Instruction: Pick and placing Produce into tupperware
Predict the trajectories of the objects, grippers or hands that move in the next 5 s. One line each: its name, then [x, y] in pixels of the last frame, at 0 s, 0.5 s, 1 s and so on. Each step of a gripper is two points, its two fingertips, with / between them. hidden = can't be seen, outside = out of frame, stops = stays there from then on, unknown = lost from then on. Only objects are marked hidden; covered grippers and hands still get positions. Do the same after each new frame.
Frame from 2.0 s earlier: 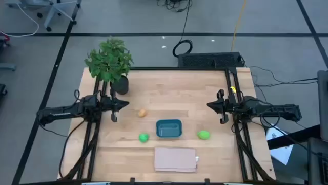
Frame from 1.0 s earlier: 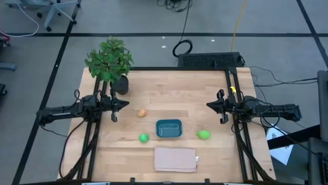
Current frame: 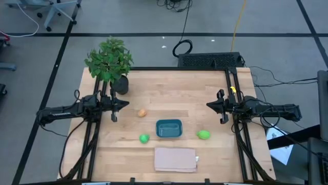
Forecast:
robot's left gripper: [129, 103]/[129, 104] [129, 103]/[129, 104] [129, 103]/[129, 104] [129, 103]/[129, 104] [129, 103]/[129, 104] [129, 102]/[129, 103] [128, 106]/[128, 107] [129, 109]/[129, 110] [134, 113]/[134, 114] [138, 117]/[138, 119] [143, 121]/[143, 123]

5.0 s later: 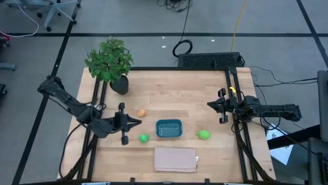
robot's left gripper: [143, 121]/[143, 123] [147, 122]/[147, 123] [145, 129]/[145, 130] [142, 128]/[142, 129] [142, 129]/[143, 130] [142, 129]/[143, 133] [141, 126]/[143, 137] [143, 126]/[145, 138] [143, 129]/[146, 140] [142, 132]/[145, 143] [143, 130]/[147, 140]

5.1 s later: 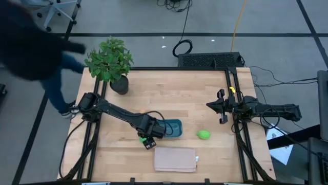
robot's left gripper: [142, 130]/[147, 140] [143, 133]/[147, 143] [144, 131]/[148, 141] [143, 131]/[146, 142] [143, 132]/[146, 143] [141, 131]/[144, 142] [142, 132]/[144, 140] [143, 132]/[145, 140] [147, 129]/[148, 136] [148, 132]/[149, 139] [149, 126]/[149, 140]

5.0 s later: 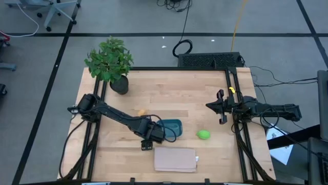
robot's left gripper: [149, 126]/[149, 140] [150, 132]/[148, 145] [150, 132]/[150, 145] [149, 129]/[148, 142] [151, 132]/[149, 145] [149, 132]/[146, 145] [146, 130]/[144, 142] [147, 130]/[144, 142] [147, 133]/[145, 142] [145, 132]/[143, 140] [146, 129]/[144, 137]

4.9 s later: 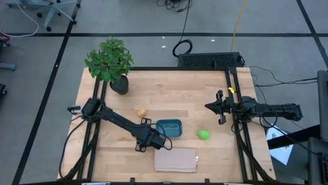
robot's left gripper: [145, 129]/[143, 137] [151, 129]/[149, 137] [160, 125]/[160, 134] [163, 124]/[163, 133] [170, 124]/[170, 133] [168, 119]/[170, 127] [169, 122]/[170, 131] [168, 123]/[169, 131] [167, 124]/[168, 132] stops

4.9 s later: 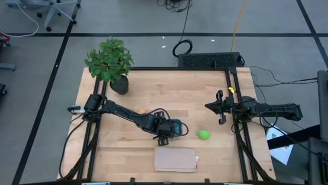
robot's left gripper: [166, 124]/[167, 133] [166, 125]/[167, 133] [166, 124]/[166, 132] [165, 124]/[166, 132] [165, 124]/[166, 132] [165, 124]/[166, 134] [165, 124]/[166, 134] [165, 123]/[165, 133] [165, 120]/[166, 130] [165, 119]/[165, 127] [164, 122]/[164, 123]

